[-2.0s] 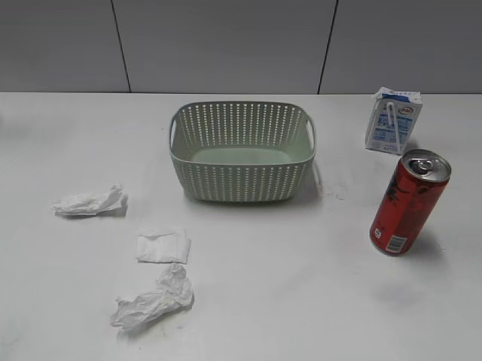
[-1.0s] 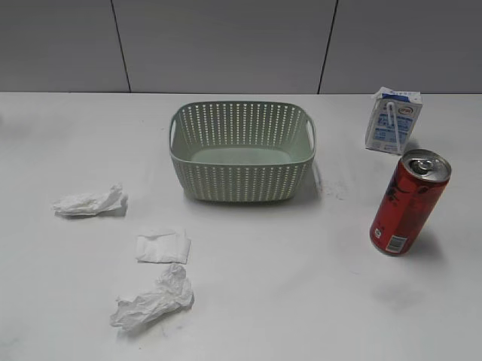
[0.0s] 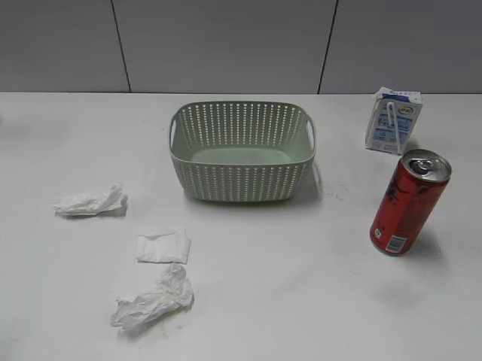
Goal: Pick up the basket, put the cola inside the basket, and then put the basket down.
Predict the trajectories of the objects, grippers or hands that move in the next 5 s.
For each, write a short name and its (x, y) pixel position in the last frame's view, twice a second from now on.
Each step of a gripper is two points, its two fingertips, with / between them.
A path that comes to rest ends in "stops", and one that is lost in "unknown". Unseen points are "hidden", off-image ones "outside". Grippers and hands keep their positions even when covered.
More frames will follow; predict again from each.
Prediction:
green perforated basket: (242, 151) (242, 151) (242, 151) (242, 151) (242, 151) (242, 151) (242, 151) (242, 151) (240, 151) (244, 139) (246, 103)
robot's left gripper: outside outside outside (11, 35)/(50, 34) (121, 66)/(157, 68) (154, 118)/(187, 121) (160, 144)/(191, 147) (163, 149)/(189, 152) (174, 154)/(181, 154) (181, 146)/(181, 146) (174, 109)/(174, 109)

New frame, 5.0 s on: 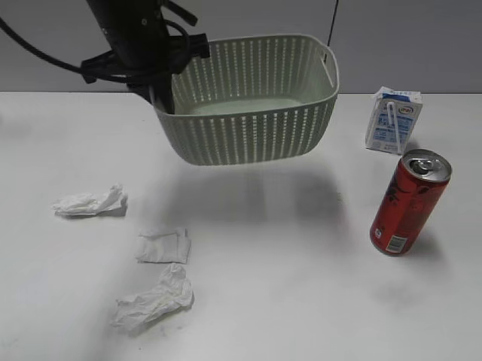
green perforated basket: (246, 100) (223, 138) (226, 158) (232, 192) (232, 190) (232, 190) (232, 190) (232, 191) (232, 191) (231, 192) (228, 194)
red cola can: (410, 202) (410, 202) (410, 202) (410, 202) (410, 202) (410, 202) (410, 202) (411, 200) (413, 196) (443, 144) (425, 76)
robot's left gripper: (170, 114)/(170, 114) (136, 153)/(136, 153) (143, 165)/(143, 165) (155, 194)/(155, 194) stops
robot's right gripper: outside outside outside (398, 132)/outside outside (409, 146)/(465, 142) (391, 170)/(445, 170) (392, 184)/(433, 184) (393, 179)/(433, 179) (430, 112)/(473, 108) (413, 36)/(458, 32)

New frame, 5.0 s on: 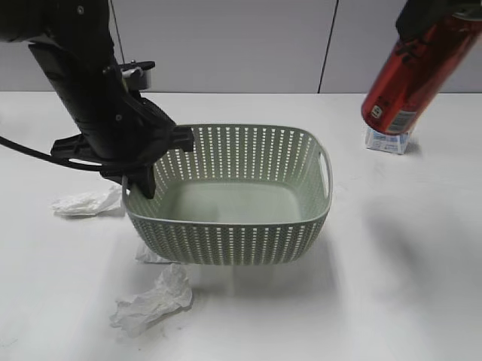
green perforated basket: (227, 194) (228, 190) (229, 189) (228, 189) (228, 190) (227, 192) (219, 175) (213, 151) (230, 163) (231, 171) (231, 171)
red cola can: (423, 70) (320, 117) (270, 144) (262, 155) (255, 165) (255, 167) (245, 150) (234, 127) (248, 142) (250, 152) (250, 152)
robot's left gripper: (151, 194)/(151, 194) (154, 187)/(154, 187) (155, 186)/(155, 186) (155, 186)/(155, 186) (154, 186)/(154, 186) (154, 187)/(154, 187) (151, 187)/(151, 187) (148, 148)/(148, 148) (168, 171)/(168, 171) (150, 179)/(188, 176) (127, 113)/(167, 114)
robot's right gripper: (406, 31)/(451, 27) (296, 61)/(339, 48) (239, 147)/(274, 130) (234, 150)/(272, 128) (216, 108)/(259, 88) (331, 16)/(376, 8) (456, 58)/outside outside outside outside outside

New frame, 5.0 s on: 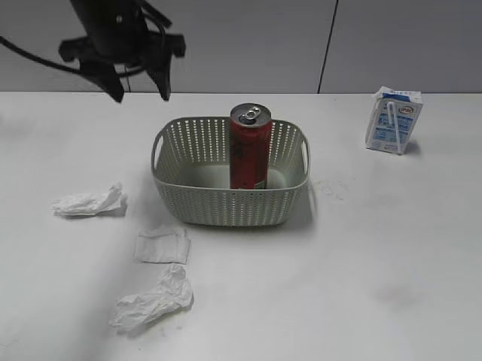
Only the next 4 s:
robot's left gripper: (125, 101)/(166, 101) outside/(114, 1) outside outside stops

